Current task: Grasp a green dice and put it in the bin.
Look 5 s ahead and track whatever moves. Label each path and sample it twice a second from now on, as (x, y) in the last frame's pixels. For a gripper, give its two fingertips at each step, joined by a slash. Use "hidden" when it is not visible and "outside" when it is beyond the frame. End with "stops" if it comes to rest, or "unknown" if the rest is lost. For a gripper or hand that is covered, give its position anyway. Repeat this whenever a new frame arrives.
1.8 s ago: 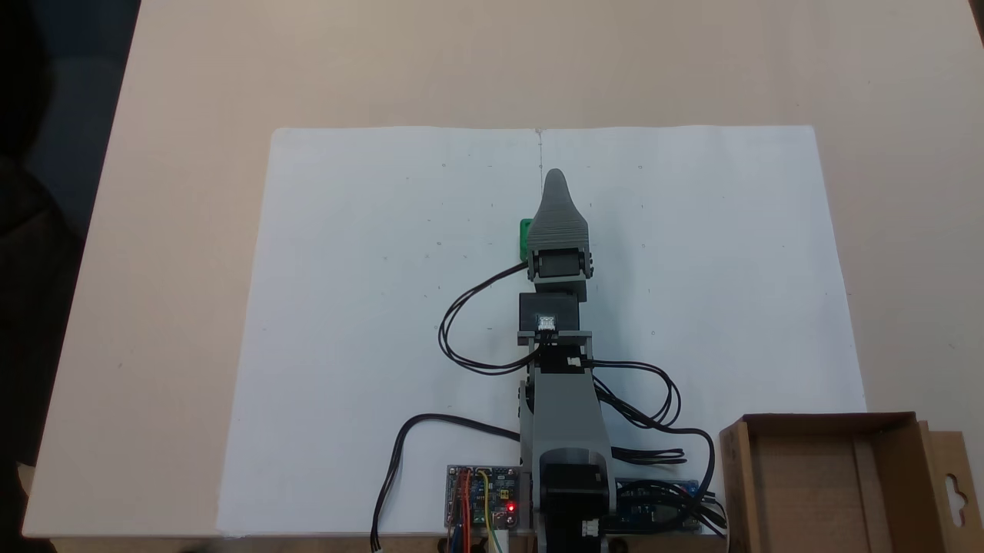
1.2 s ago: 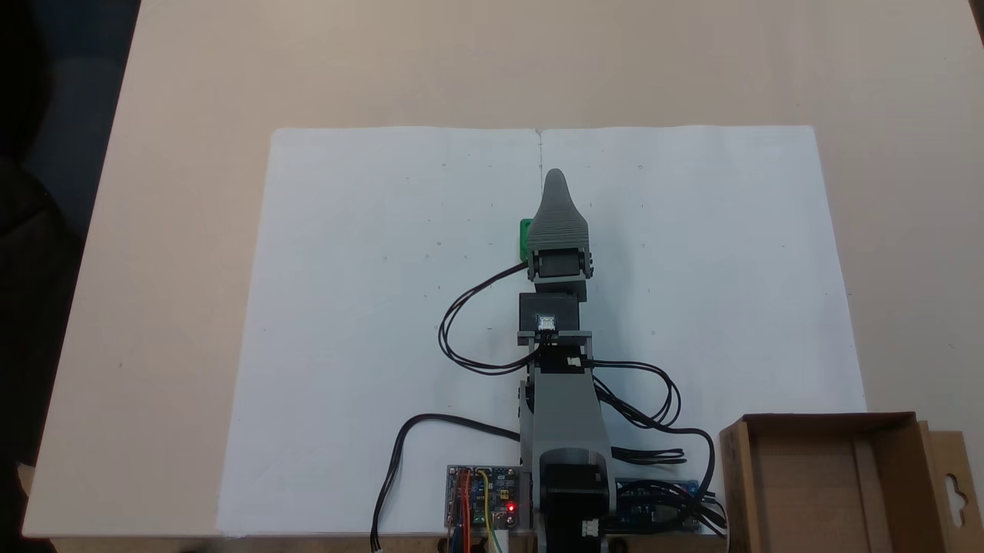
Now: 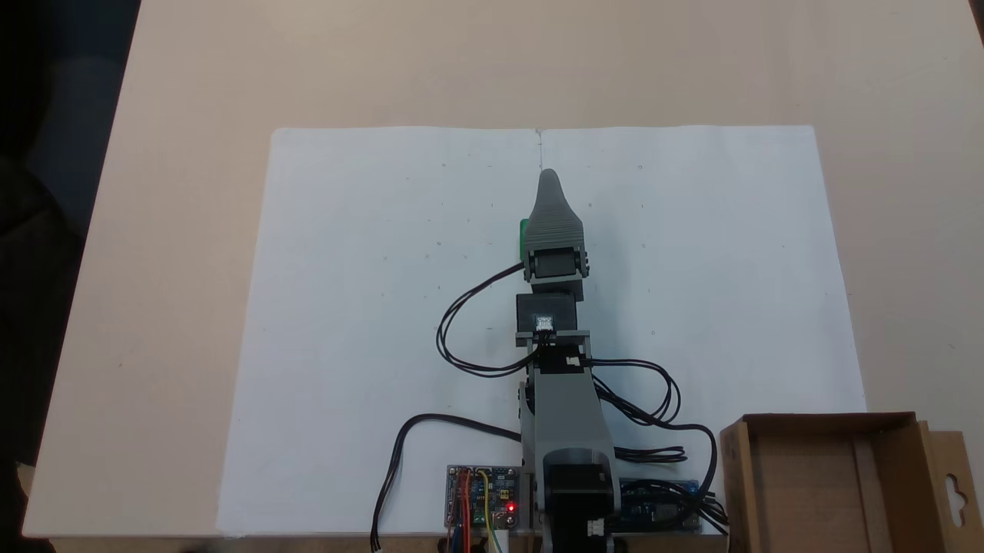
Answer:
gripper: (551, 179)/(548, 202) (548, 164)/(547, 198) (557, 135)/(546, 184) (530, 196)/(527, 249) (534, 205)/(530, 256) (543, 197)/(536, 245) (549, 203)/(536, 248) (538, 195)/(527, 240) (533, 206)/(527, 250) (532, 205)/(527, 249) (539, 209)/(532, 251)

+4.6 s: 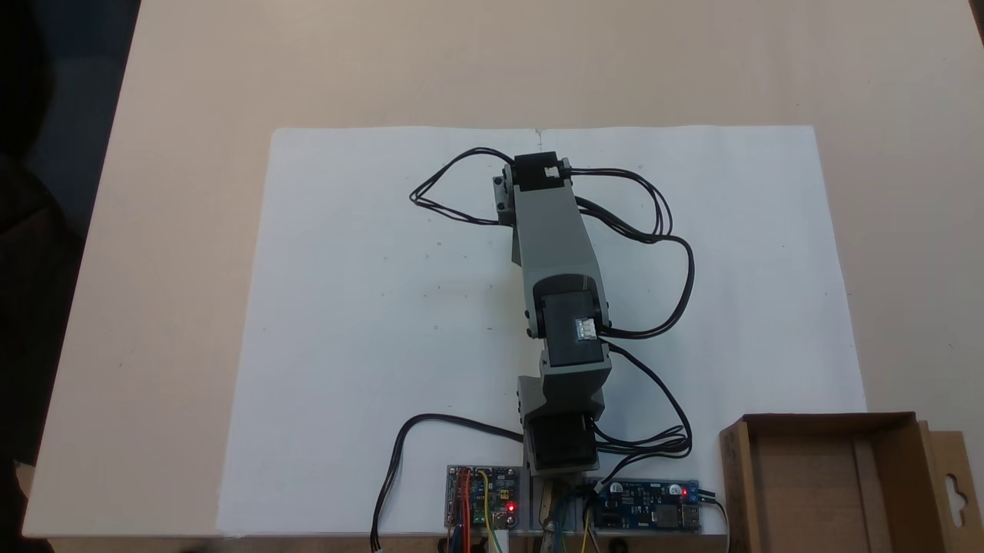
gripper: (532, 204)/(527, 247) (539, 210)/(533, 252) (538, 211)/(532, 251) (536, 228)/(532, 252) (564, 199)/(557, 223) (729, 160)/(708, 181) (896, 298)/(861, 305) (898, 456)/(860, 449) (892, 493)/(848, 480) (943, 478)/(873, 463) (859, 186)/(801, 213)

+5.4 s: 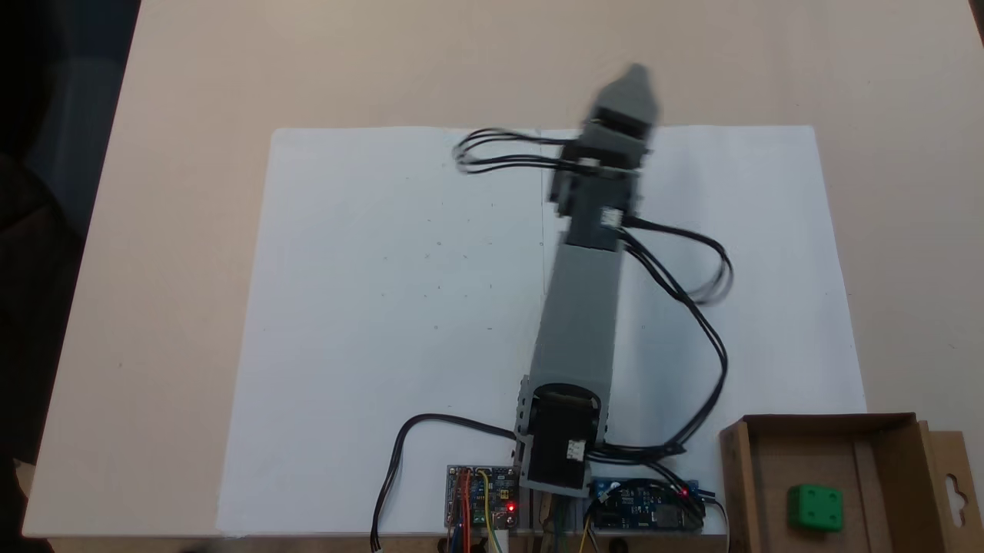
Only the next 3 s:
gripper: (625, 70)/(597, 123) (551, 169)/(546, 219) (551, 214)/(545, 258) (556, 190)/(549, 224) (561, 184)/(553, 214) stops

